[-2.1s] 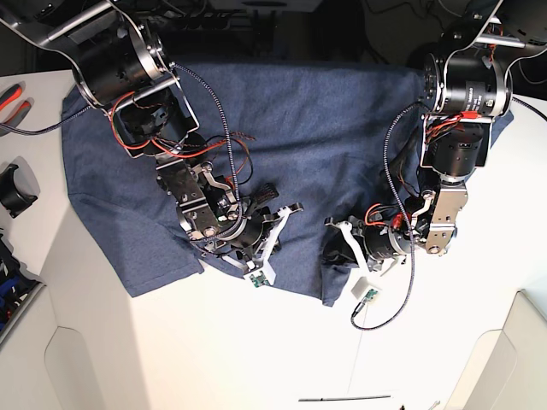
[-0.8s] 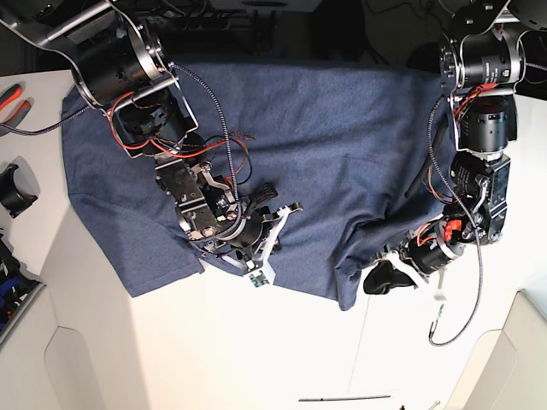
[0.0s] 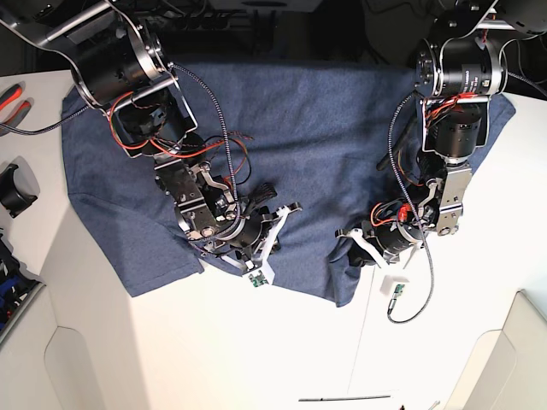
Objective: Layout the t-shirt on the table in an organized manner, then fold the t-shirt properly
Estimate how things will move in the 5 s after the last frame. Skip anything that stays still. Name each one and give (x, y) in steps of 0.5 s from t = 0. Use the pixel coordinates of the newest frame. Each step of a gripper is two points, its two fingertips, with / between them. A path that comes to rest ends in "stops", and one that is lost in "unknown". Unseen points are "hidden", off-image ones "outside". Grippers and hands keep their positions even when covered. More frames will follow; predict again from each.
blue t-shirt: (264, 167) (267, 170) (273, 173) (273, 173) (273, 173) (272, 173) (272, 173) (272, 173) (272, 173) (270, 172) (268, 168)
robot's left gripper: (353, 259)/(352, 259) (384, 266)/(384, 266) (447, 259)/(446, 259) (422, 302)/(422, 302) (398, 278)/(392, 276) (381, 291)/(380, 290) (361, 277)/(360, 276) (383, 298)/(373, 296) (373, 286)/(363, 284) (365, 281)/(364, 281) (346, 276)/(345, 275)

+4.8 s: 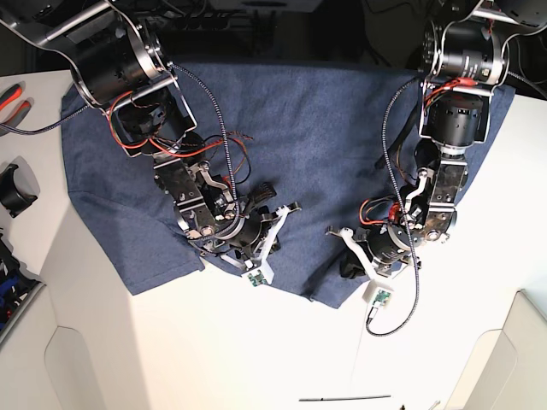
robot's left gripper: (346, 275)/(345, 275) (348, 226)/(347, 225) (347, 199)/(346, 198) (391, 307)/(390, 306) (361, 290)/(360, 289) (370, 250)/(369, 249) (374, 250)/(374, 249) (351, 298)/(350, 297) (361, 255)/(360, 254) (334, 215)/(333, 215) (363, 317)/(362, 316)

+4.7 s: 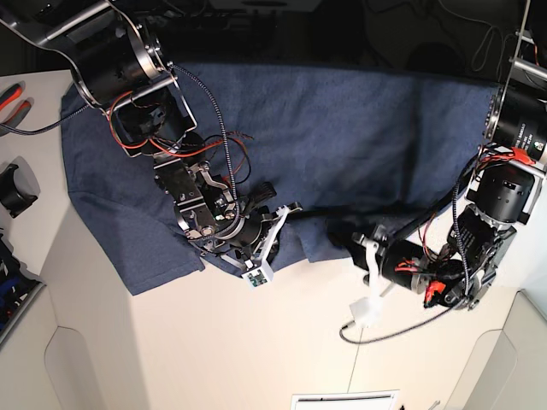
blue t-shirt: (268, 161) (266, 161) (265, 160) (264, 159) (265, 160) (267, 161) (269, 163) (274, 170) (276, 173) (272, 171) (265, 168)
robot's left gripper: (335, 236)/(335, 236) (341, 273)/(341, 273) (355, 240)/(354, 239) (341, 230)/(340, 229) (364, 225)/(363, 224) (362, 270)/(361, 269) (362, 220)/(361, 219) (423, 247)/(422, 247) (454, 286)/(453, 286) (420, 273)/(419, 273) (329, 286)/(328, 286)

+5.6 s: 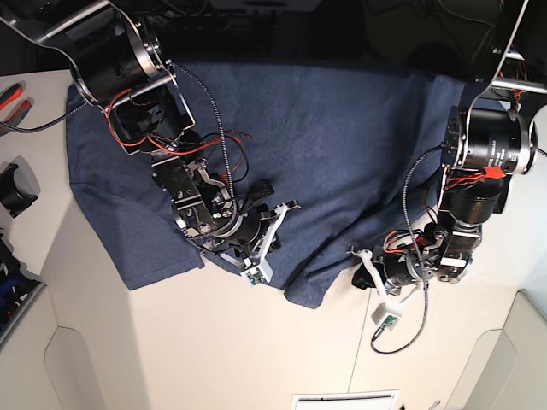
blue t-shirt: (262, 167) (262, 167) (262, 167) (262, 167) (263, 165) (265, 166) (272, 168) (277, 170) stops
robot's left gripper: (355, 282)/(354, 282) (357, 263)/(356, 263) (354, 275)/(353, 274) (315, 307)/(301, 300) (325, 289)/(312, 279) (321, 286)/(320, 285) (400, 308)/(399, 307) (421, 317)/(413, 313) (433, 313)/(426, 310) (467, 305)/(466, 305) (443, 294)/(442, 294)
robot's right gripper: (265, 223)/(265, 223) (265, 222)/(265, 222) (264, 222)/(264, 222) (267, 215)/(267, 215) (276, 186)/(276, 186) (273, 183)/(273, 183) (272, 182)/(272, 182) (272, 182)/(272, 182) (277, 190)/(277, 190) (276, 250)/(276, 250) (177, 291)/(177, 291)

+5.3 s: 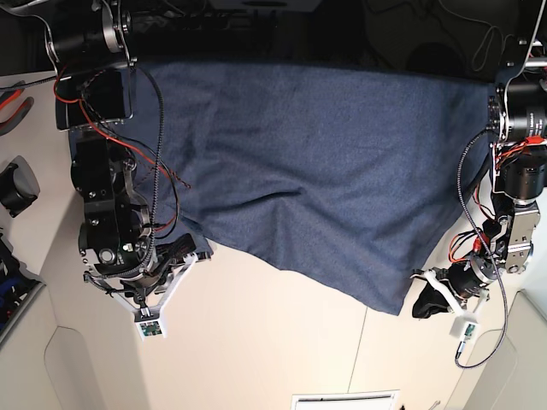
blue t-shirt: (278, 170) (278, 170) (278, 170) (281, 171) (286, 173) (291, 175) (291, 176) (291, 176) (290, 180) (288, 186) (286, 191)
robot's left gripper: (416, 314)/(415, 314) (395, 288)/(395, 287) (382, 285)/(381, 285) (395, 268)/(395, 268) (421, 287)/(421, 286) (414, 313)/(413, 313) (437, 272)/(436, 272) (432, 224)/(431, 224) (412, 244)/(411, 243) (433, 317)/(432, 316) (395, 283)/(394, 283)
robot's right gripper: (158, 286)/(158, 286) (129, 169)/(128, 169) (94, 177)/(93, 177) (93, 187)/(93, 187) (120, 231)/(120, 231) (104, 280)/(104, 280) (111, 211)/(111, 211) (129, 154)/(128, 154) (111, 176)/(111, 176) (147, 261)/(147, 261) (94, 239)/(94, 239)

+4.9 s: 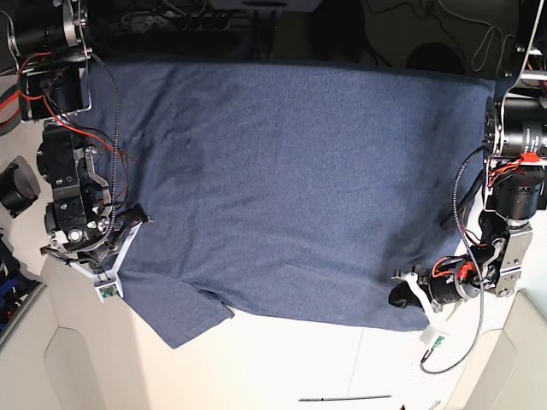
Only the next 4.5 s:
blue t-shirt: (286, 190) (283, 192) (281, 194) (281, 198) (283, 199) (284, 200) (285, 200) (286, 200) (286, 200) (283, 205)
robot's left gripper: (395, 302)/(394, 302) (403, 237)/(403, 237) (429, 228)/(428, 228) (445, 262)/(444, 262) (422, 281)/(421, 281) (425, 245)/(425, 245) (426, 262)/(425, 262) (420, 326)/(420, 326) (442, 250)/(441, 250) (441, 210)/(440, 209)
robot's right gripper: (105, 250)/(105, 250) (104, 167)/(104, 167) (108, 152)/(108, 152) (127, 186)/(127, 186) (162, 198)/(161, 198) (120, 183)/(120, 183) (123, 184)/(122, 184) (127, 193)/(127, 193) stops

